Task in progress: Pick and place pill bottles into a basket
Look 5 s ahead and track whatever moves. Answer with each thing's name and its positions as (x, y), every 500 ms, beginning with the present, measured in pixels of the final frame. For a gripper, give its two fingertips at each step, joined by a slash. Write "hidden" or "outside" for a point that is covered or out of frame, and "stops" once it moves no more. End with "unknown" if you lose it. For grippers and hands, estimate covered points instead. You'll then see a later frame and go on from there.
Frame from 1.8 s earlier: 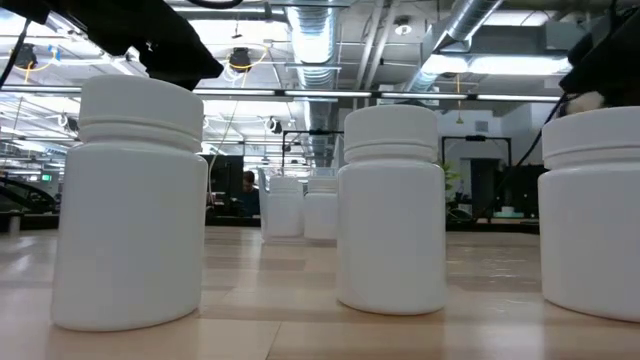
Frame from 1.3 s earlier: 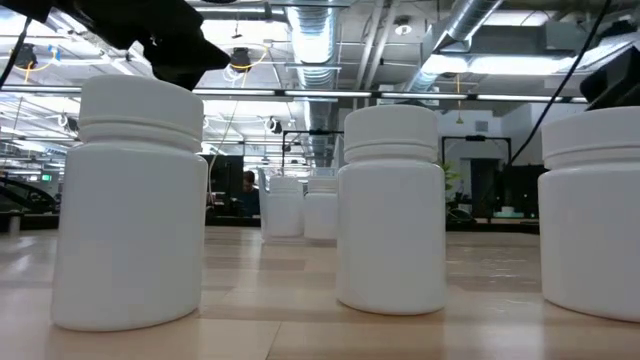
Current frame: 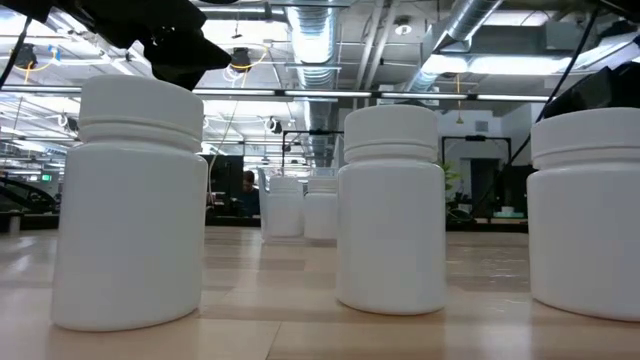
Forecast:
white pill bottle: (601, 214) (592, 214) (583, 214) (575, 214) (568, 213) (563, 213) (564, 213) (552, 203) (521, 154) (443, 101) (376, 94)
robot's right gripper: outside/(573, 177) outside/(569, 162) outside/(554, 160) (616, 128)/(528, 164) (631, 107)/(528, 150) (607, 176)/(506, 197) (589, 167)/(494, 185) (575, 152)/(486, 171) (537, 126)/(480, 145) (445, 36)/(420, 56) (374, 56)/(364, 67)

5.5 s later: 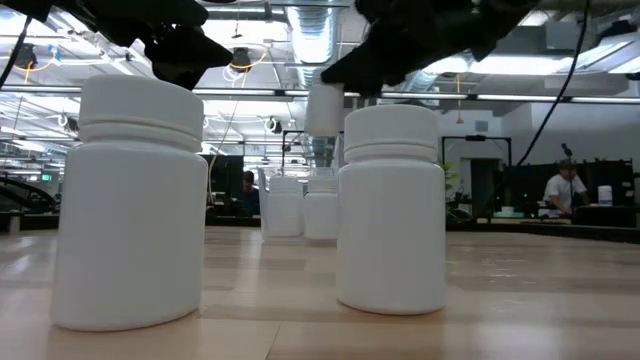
white pill bottle: (325, 105) (305, 142) (304, 142) (303, 139) (300, 135) (299, 137) (285, 147) (290, 146) (292, 147) (320, 149) (318, 174)
white pill bottle: (322, 208) (322, 208) (322, 208) (322, 208) (322, 208) (322, 208) (330, 214) (333, 220) stops
robot's right gripper: (324, 78)/(317, 86) (298, 122)/(295, 126) (299, 121)/(295, 126) (298, 117)/(293, 123) (295, 113)/(291, 119) (294, 118)/(291, 123) (282, 142)/(279, 147) (288, 145)/(284, 151) (291, 135)/(286, 141) (311, 128)/(306, 134) (308, 164)/(303, 169)

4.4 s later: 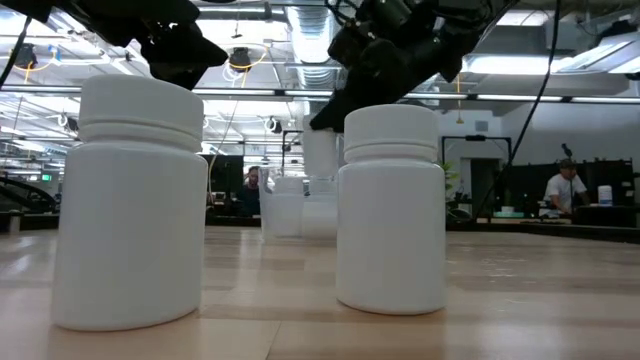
white pill bottle: (320, 146) (318, 172) (319, 177) (318, 183) stops
robot's right gripper: (312, 124)/(307, 131) (306, 159)/(301, 164) (311, 149)/(305, 157) (376, 84)/(367, 101) (449, 81)/(420, 114) (467, 144)/(424, 170) (472, 154)/(423, 189) (479, 84)/(416, 144) (455, 88)/(399, 142) (448, 111)/(388, 158) (431, 108)/(369, 155)

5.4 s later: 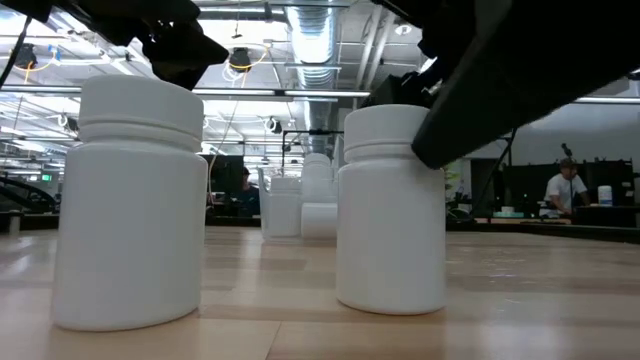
white pill bottle: (391, 210) (389, 210) (388, 210) (370, 176) (343, 120) (325, 104) (323, 150) (323, 174) (324, 184) stops
robot's left gripper: (224, 55)/(199, 20) (223, 58)/(197, 23) (222, 60)/(196, 25) (221, 62)/(195, 28) (221, 62)/(195, 28) (221, 61)/(195, 28) (222, 61)/(196, 27) (222, 60)/(195, 28) (214, 35)/outside (220, 100)/(166, 63) (189, 88)/(111, 34)
robot's right gripper: (427, 151)/(363, 186) (413, 148)/(353, 184) (390, 124)/(351, 154) (369, 109)/(340, 135) (328, 83)/(315, 94) (324, 63)/(320, 68) (317, 125)/(316, 129) (312, 141)/(311, 145) (331, 121)/(328, 129) (395, 54)/(390, 73) (414, 37)/(407, 56)

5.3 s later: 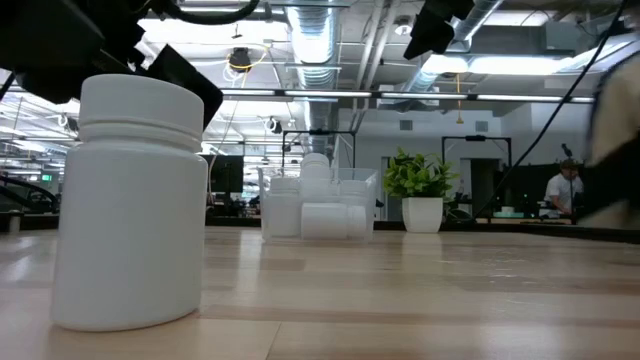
white pill bottle: (132, 204) (132, 204) (132, 204) (132, 204) (133, 204) (140, 193) (165, 140) (261, 104) (320, 109) (332, 147) (334, 157)
robot's left gripper: (186, 115)/(100, 59) (197, 151)/(56, 80) (219, 146)/(57, 70) (222, 148)/(65, 78) (230, 170)/(69, 106) (224, 157)/(96, 96) (222, 116)/(150, 68) (282, 62)/(240, 26) (331, 73)/(326, 63) (333, 128)/(331, 124) (334, 137)/(333, 133)
robot's right gripper: (413, 37)/(406, 57) (413, 38)/(407, 57) (415, 35)/(408, 55) (416, 35)/(408, 55) (416, 35)/(409, 55) (420, 30)/(411, 51) (420, 29)/(411, 51) (427, 33)/(418, 55) (432, 36)/(421, 57) stops

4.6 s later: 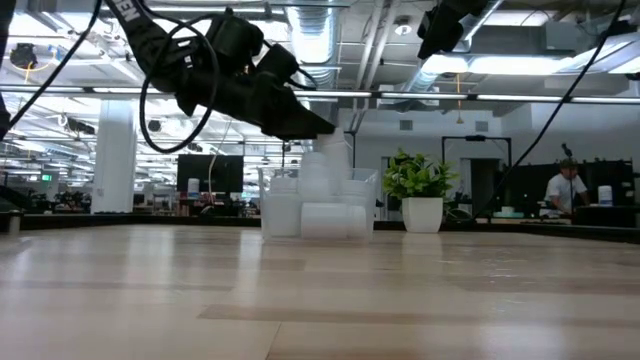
robot's left gripper: (334, 133)/(333, 130) (333, 139)/(332, 135) (326, 125)/(326, 121) (271, 73)/(263, 56) (211, 95)/(194, 74) (191, 142)/(167, 129) (182, 128)/(146, 108) (174, 146)/(137, 126) (131, 205)/(90, 192) (154, 171)/(125, 160) (152, 177)/(122, 169)
robot's right gripper: (433, 36)/(421, 57) (434, 37)/(423, 58) (434, 37)/(423, 58) (453, 9)/(435, 34) (499, 88)/(473, 105) (504, 121)/(479, 135) (504, 135)/(480, 147) (492, 120)/(475, 143) stops

